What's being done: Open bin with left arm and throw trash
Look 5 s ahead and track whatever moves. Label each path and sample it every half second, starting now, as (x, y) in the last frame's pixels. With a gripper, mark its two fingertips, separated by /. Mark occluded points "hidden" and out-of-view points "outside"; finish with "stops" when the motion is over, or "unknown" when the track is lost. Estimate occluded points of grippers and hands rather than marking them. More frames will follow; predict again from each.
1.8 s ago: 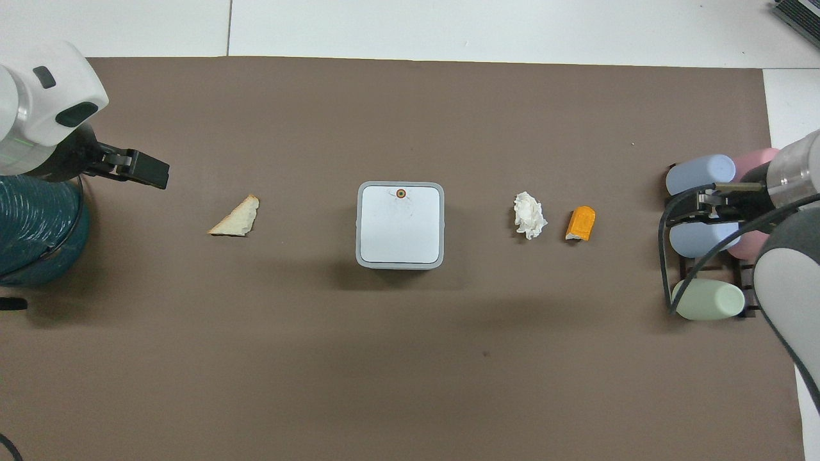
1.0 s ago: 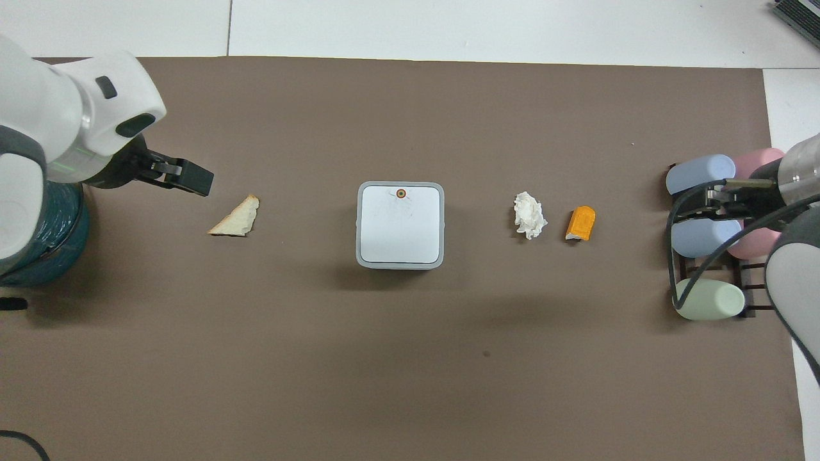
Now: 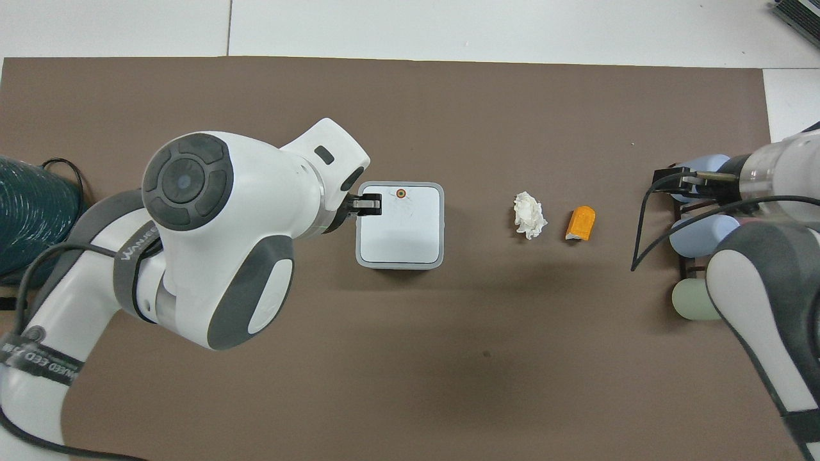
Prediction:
white bin lid: (400, 224) (400, 224) (400, 224) (400, 224) (400, 237) (400, 252) stops
orange food piece: (580, 224) (580, 224) (580, 224) (580, 225) (576, 225) (544, 215) (475, 201) (419, 204) (397, 208) stops
robot's left gripper: (357, 205)/(356, 205) (388, 202)/(388, 203) (398, 199)/(397, 200) (409, 202)/(408, 202) (403, 201)/(402, 201) (320, 184)/(319, 184) (261, 164)/(246, 165) (231, 164)/(178, 155) (238, 197)/(194, 176) (251, 220)/(213, 197) (253, 231)/(222, 211)
robot's right gripper: (714, 195)/(657, 185) (666, 185)/(617, 177) (620, 184)/(575, 180) (603, 210)/(560, 208) (576, 212)/(557, 212) (567, 210)/(548, 203) (496, 191)/(482, 175) (435, 198)/(421, 182) (441, 222)/(408, 186) (510, 189)/(476, 153) (555, 197)/(512, 177)

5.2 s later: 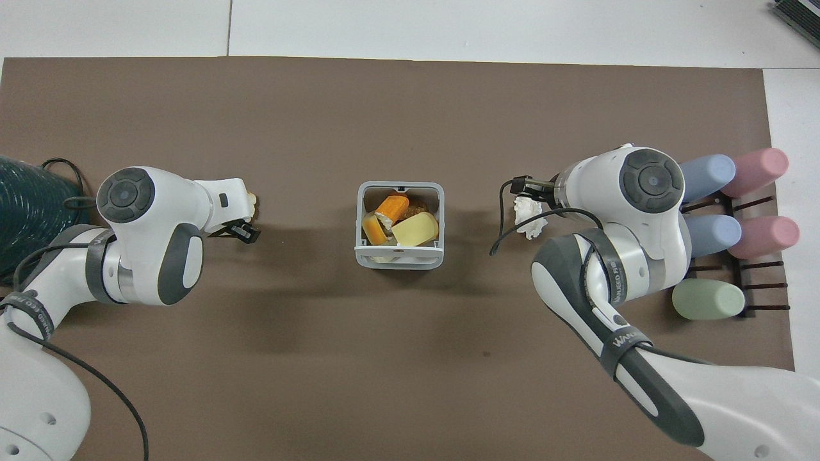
bread wedge: (237, 216) (237, 209) (265, 196) hidden (397, 215) (392, 215) (390, 212) (389, 211) (389, 211) (389, 215) (386, 218)
crumpled white tissue: (529, 215) (529, 215) (540, 204) (563, 180) (578, 178) (570, 180) (556, 176) (480, 182) (414, 189) (386, 201) (390, 217)
robot's left gripper: (248, 226)/(228, 214) (248, 209)/(239, 205) (310, 205)/(304, 204) (396, 211)/(390, 211) (410, 204)/(400, 205) (420, 200)/(381, 205) (326, 169)/(283, 176) (175, 159)/(129, 159) (123, 164)/(65, 161) (117, 163)/(45, 160) (136, 167)/(67, 162)
robot's right gripper: (566, 203)/(522, 191) (557, 214)/(514, 206) (542, 209)/(528, 207) (567, 178)/(563, 176) (584, 172)/(580, 170) (576, 173)/(572, 169) (566, 168)/(563, 163) (483, 170)/(480, 165) (421, 180)/(418, 176) (386, 190)/(383, 186) (398, 220)/(396, 217)

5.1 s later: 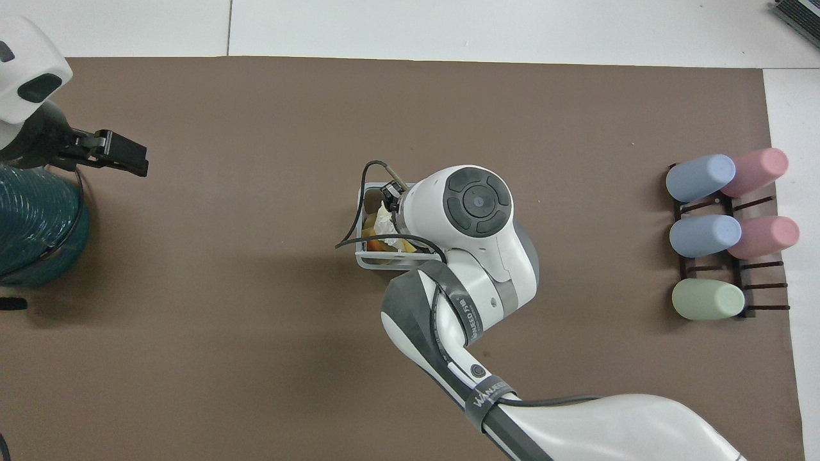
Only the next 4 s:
robot's left gripper: (139, 167)/(71, 162) (142, 168)/(74, 162) (147, 169)/(79, 163) (152, 170)/(85, 164) (157, 172)/(90, 165) stops
robot's right gripper: (400, 225)/(397, 220) (438, 221)/(410, 183) (460, 208)/(425, 170) (535, 186)/(493, 156) (655, 163)/(602, 140) (739, 180)/(675, 165) (732, 216)/(665, 204) (747, 219)/(677, 213) (740, 229)/(671, 225)

